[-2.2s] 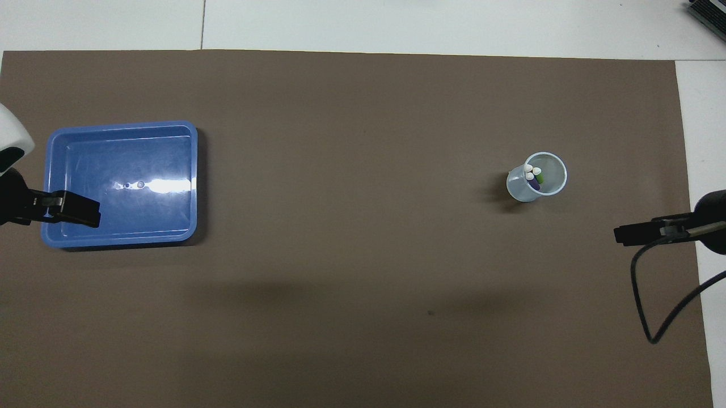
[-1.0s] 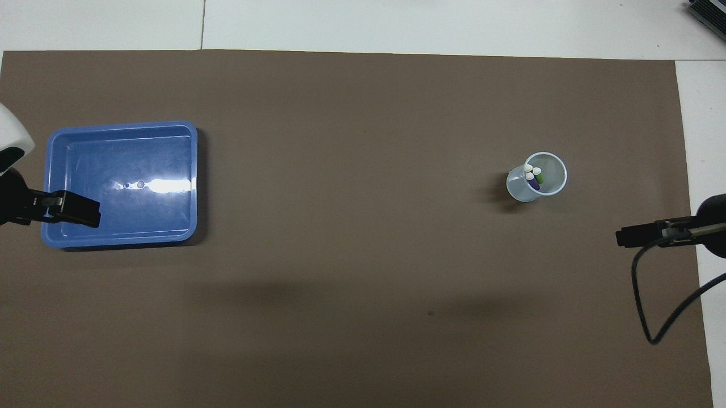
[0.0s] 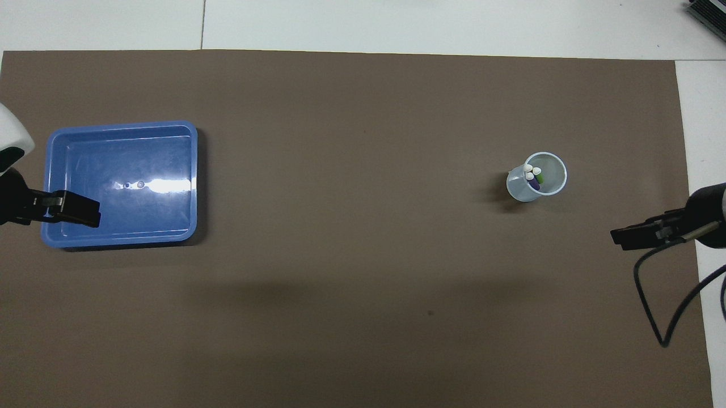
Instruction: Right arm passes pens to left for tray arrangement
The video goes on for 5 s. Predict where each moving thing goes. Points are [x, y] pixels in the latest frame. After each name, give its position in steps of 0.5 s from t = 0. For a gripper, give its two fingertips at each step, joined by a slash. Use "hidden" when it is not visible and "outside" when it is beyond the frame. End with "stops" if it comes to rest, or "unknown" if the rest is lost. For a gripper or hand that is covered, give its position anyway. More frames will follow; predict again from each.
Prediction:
robot's right gripper: [667, 219]/[616, 237] [620, 189]/[581, 220] [581, 168]/[558, 208] [558, 170]/[543, 210] [551, 172]/[542, 201] [541, 169]/[533, 196] [541, 168]/[533, 194] [548, 174]/[530, 195] [539, 181]/[511, 191] [548, 178]/[519, 188] [544, 179]/[516, 187]

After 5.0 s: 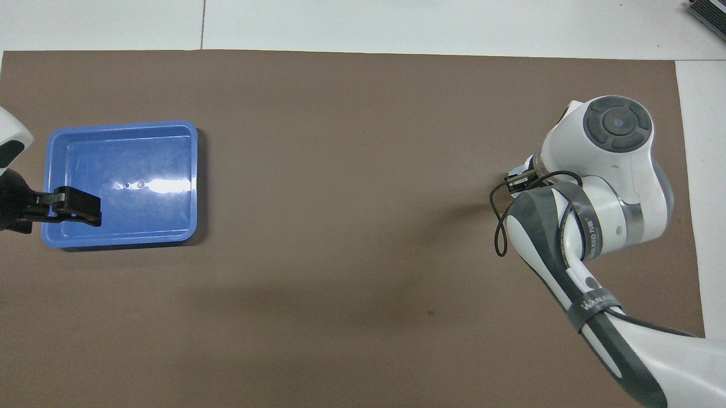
purple pen: hidden hidden hidden hidden hidden hidden [536, 180] [546, 179] [554, 179] [561, 179] [482, 186]
robot's left gripper: [93, 218]/[27, 226] [103, 230]/[38, 240] [114, 236]/[48, 244] [123, 240]/[58, 248] [129, 228]/[70, 241] [130, 231]/[72, 245] [137, 233]/[80, 247] [142, 236]/[96, 258] [141, 223]/[107, 262] [181, 202]/[167, 259] [214, 182]/[206, 242]
robot's right gripper: [544, 179]/[517, 187] [545, 181]/[522, 188] [544, 181]/[525, 187] [541, 182]/[529, 186] [542, 181]/[533, 184] [544, 179]/[536, 182] [559, 172]/[550, 175] [576, 167]/[567, 170] [601, 170]/[590, 172] [593, 177]/[583, 179] [517, 183]/[507, 181]

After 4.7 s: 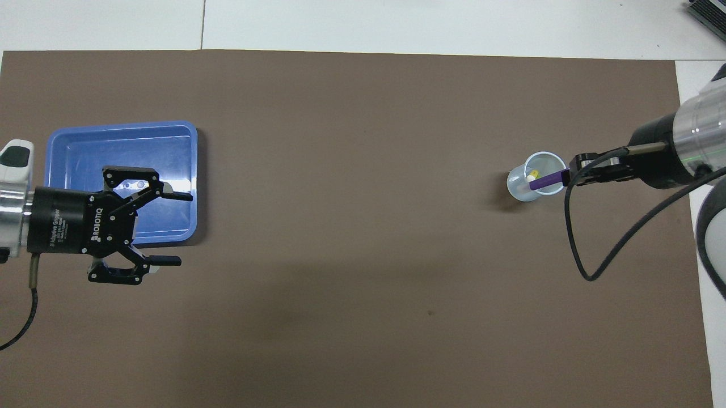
purple pen: [549, 180] [448, 188] [375, 191] [342, 196] [332, 199] [329, 200] [326, 203] [316, 210] [271, 230] [219, 234] [165, 204]
robot's left gripper: [189, 197]/[178, 256] [226, 175]/[221, 235] [258, 158]/[258, 216] [303, 166]/[302, 218] [313, 174]/[312, 215] [326, 190]/[325, 212] [325, 191]/[325, 203] [315, 199]/[314, 209] [276, 223]/[271, 230] [222, 227]/[213, 229] [168, 196]/[160, 197]
robot's right gripper: [574, 179]/[564, 180] [476, 189]/[466, 185] [395, 195]/[387, 187] [351, 203]/[344, 194] [348, 205]/[341, 197] [347, 207]/[339, 199] [343, 212]/[335, 204] [358, 215]/[332, 188] [428, 200]/[383, 166] [528, 180]/[474, 178] [545, 168]/[495, 185]

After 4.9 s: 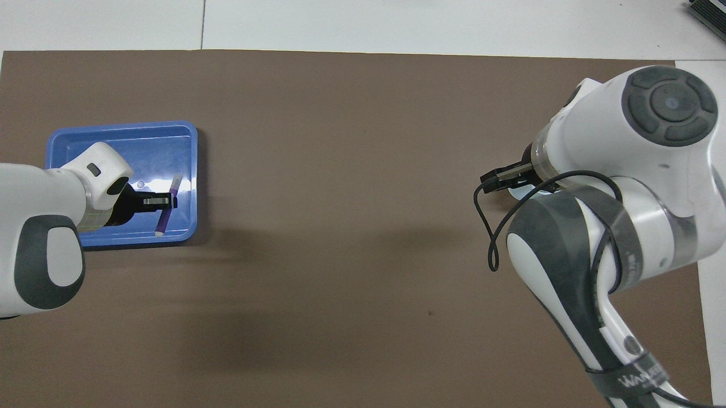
purple pen: [167, 206] [159, 194] [160, 191] [163, 190] [168, 190] stops
robot's left gripper: [174, 202]/[166, 202] [163, 187]/[156, 187] [162, 186]/[155, 187] [166, 186]/[159, 186] [172, 186]/[166, 187] [173, 186]/[166, 187] [179, 186]/[160, 188] [183, 181]/[147, 186] [172, 163]/[134, 168] [161, 146]/[122, 152] [174, 165]/[138, 184]
robot's right gripper: [545, 172]/[494, 185] [545, 155]/[505, 181] [540, 167]/[513, 189] [540, 171]/[520, 188] [541, 173]/[523, 188] [538, 173]/[522, 187] [537, 174]/[522, 186] [537, 174]/[524, 184] stops

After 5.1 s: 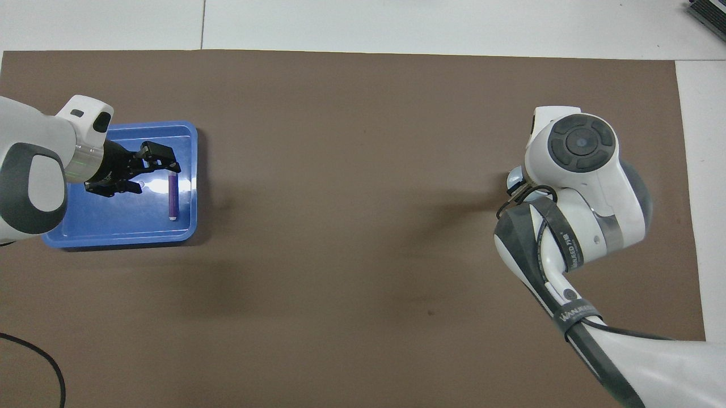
robot's left gripper: [175, 167]/[139, 186] [189, 170]/[156, 198] [202, 172]/[173, 204] [208, 173]/[179, 206] [214, 174]/[184, 207] [213, 174]/[183, 206] [215, 174]/[184, 207] [221, 176]/[191, 208] [223, 175]/[194, 209] [225, 175]/[196, 209] [228, 177]/[200, 212]
robot's right gripper: [538, 173]/[527, 182] [538, 172]/[529, 179] [547, 168]/[539, 174] [554, 165]/[539, 176] [542, 168]/[527, 179] [532, 173]/[517, 183] stops

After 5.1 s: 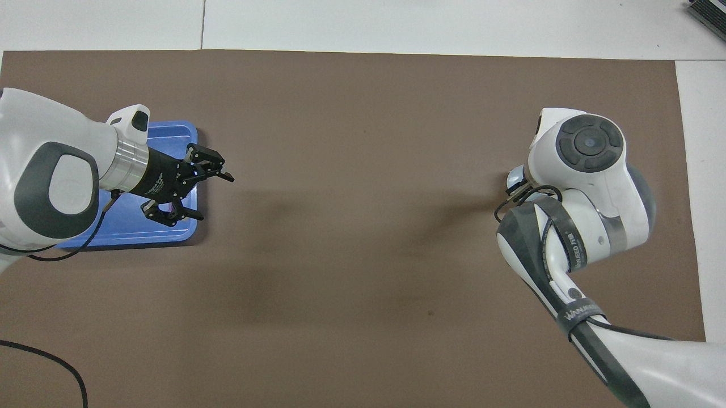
yellow pen: hidden [540, 172] [552, 172] [558, 174] [523, 177] [433, 178] [363, 179] [340, 182] [337, 182] [334, 185] [332, 186]
robot's left gripper: [228, 178]/[201, 213] [232, 180]/[205, 216] [244, 180]/[223, 223] [255, 174]/[241, 222] [266, 164]/[256, 217] [279, 140]/[277, 195] [294, 131]/[295, 186] [319, 136]/[321, 189] [339, 156]/[336, 203] [339, 162]/[337, 201] [329, 168]/[326, 196]
robot's right gripper: [536, 177]/[527, 184] [552, 173]/[545, 178] [569, 170]/[561, 176] [590, 170]/[581, 175] [552, 173]/[543, 176] [444, 177]/[434, 176] [377, 179]/[367, 175] [354, 185]/[345, 179] [352, 186]/[343, 180] stops

